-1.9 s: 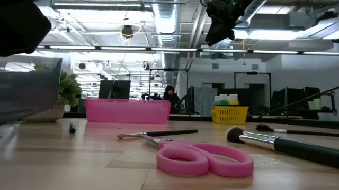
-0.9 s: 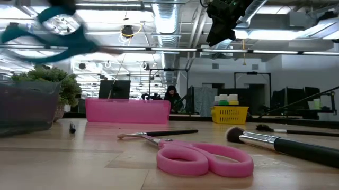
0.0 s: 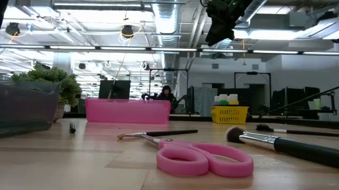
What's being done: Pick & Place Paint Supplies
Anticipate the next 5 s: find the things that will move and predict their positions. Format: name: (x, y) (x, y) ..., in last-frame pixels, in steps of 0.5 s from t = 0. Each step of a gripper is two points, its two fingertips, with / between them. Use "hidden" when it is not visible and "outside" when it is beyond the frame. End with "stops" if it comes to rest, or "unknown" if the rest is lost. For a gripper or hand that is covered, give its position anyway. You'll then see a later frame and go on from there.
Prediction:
gray translucent plastic bin: (26, 107) (26, 107) (31, 108) (36, 109) stops
robot's left gripper: (0, 39)/(0, 39) (13, 76)/(13, 76) (54, 99)/(54, 99) (63, 100)/(63, 100) (72, 71)/(73, 71) (142, 22)/(142, 22) (145, 58)/(146, 57) (119, 93)/(129, 91) (87, 94)/(98, 96) (71, 109)/(83, 111) (69, 112)/(80, 114)

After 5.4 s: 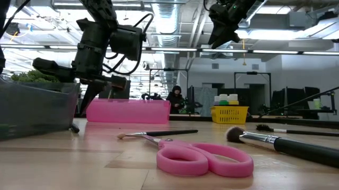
small black paintbrush: (74, 127) (74, 127) (74, 127) (74, 127) (74, 127) (74, 127) (98, 116) (140, 82) (162, 58) (157, 54) (149, 69)
robot's left gripper: (67, 111)/(79, 114) (65, 119)/(78, 121) (69, 122)/(81, 124) (66, 126)/(78, 128) (70, 127)/(78, 128) (78, 129)/(78, 129) (97, 117)/(97, 117) (136, 82)/(136, 82) (163, 52)/(163, 52) (162, 36)/(162, 36) (168, 54)/(168, 54)

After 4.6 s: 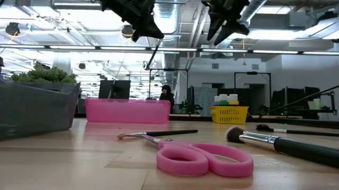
small black paintbrush: (154, 54) (148, 73) (140, 97) (134, 103) (132, 106) hidden hidden hidden hidden hidden hidden
robot's left gripper: (163, 37)/(163, 37) (165, 61)/(165, 61) (153, 92)/(153, 92) (144, 101)/(144, 101) (141, 103)/(141, 103) (144, 100)/(144, 100) (144, 69)/(145, 67) (139, 64)/(140, 62) (130, 60)/(129, 57) (129, 58)/(127, 54) (134, 48)/(134, 42)
robot's right gripper: (208, 41)/(214, 46) (209, 39)/(215, 44) (209, 38)/(215, 43) (208, 39)/(214, 43) (208, 39)/(214, 43) (205, 38)/(211, 42) (201, 35)/(206, 40) (204, 42)/(211, 47) (212, 48)/(220, 52) (222, 40)/(231, 44) (256, 34)/(263, 38)

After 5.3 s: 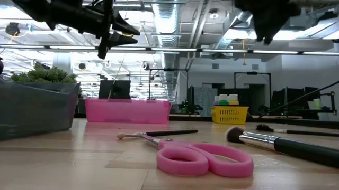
thin black brush with comb-like bristles: (299, 132) (299, 132) (299, 132) (293, 133) (289, 130) (285, 134) (284, 135) (284, 135) (284, 135) (284, 132) (273, 101)
robot's left gripper: (138, 41)/(140, 35) (141, 20)/(142, 11) (140, 14)/(141, 5) (140, 12)/(141, 2) (140, 12)/(141, 2) (140, 9)/outside stops
robot's right gripper: (258, 43)/(265, 45) (258, 97)/(266, 98) (262, 122)/(270, 123) (255, 136)/(261, 134) (258, 131)/(258, 131) (240, 81)/(240, 81) (229, 102)/(236, 106) (226, 112)/(237, 117) (235, 141)/(245, 142) (237, 141)/(239, 141) (228, 104)/(228, 105)

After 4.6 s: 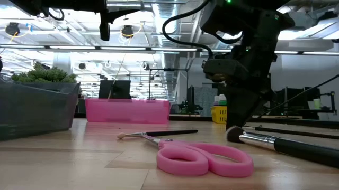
thin black brush with comb-like bristles: (284, 131) (264, 89) (219, 24) (204, 6) (202, 4) (201, 7) (200, 12) (169, 31) (139, 51) (137, 83) (136, 96)
robot's left gripper: (140, 9)/outside (140, 6)/outside (159, 14)/outside (191, 8)/outside (195, 2)/outside outside (195, 2)/(195, 2) (161, 16)/(161, 16) (149, 44)/(149, 43) (139, 84)/(139, 84) (139, 96)/(138, 97)
robot's right gripper: (237, 141)/(238, 141) (216, 82)/(217, 82) (188, 9)/(188, 10) (182, 3)/(182, 4) (182, 2)/(182, 3) outside/(182, 0) outside outside/(203, 2) outside/(209, 4) outside/(212, 0) outside/(213, 0)

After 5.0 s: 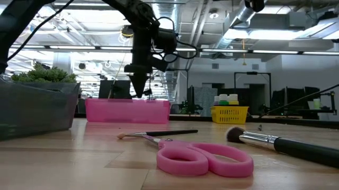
robot's left gripper: (139, 96)/(138, 97) (138, 97)/(138, 97) (136, 97)/(135, 97) (138, 78)/(138, 79) (156, 15)/(158, 12) (161, 1)/outside (162, 1)/outside (162, 4)/outside (162, 3)/outside outside outside
robot's right gripper: outside/(213, 0) outside/(213, 0) outside/(214, 1) (218, 2)/(228, 21) (252, 51)/(267, 62) (261, 91)/(283, 96) (257, 97)/(282, 103) (251, 97)/(278, 104) (238, 100)/(264, 109) (228, 109)/(253, 117) (235, 112)/(261, 118)

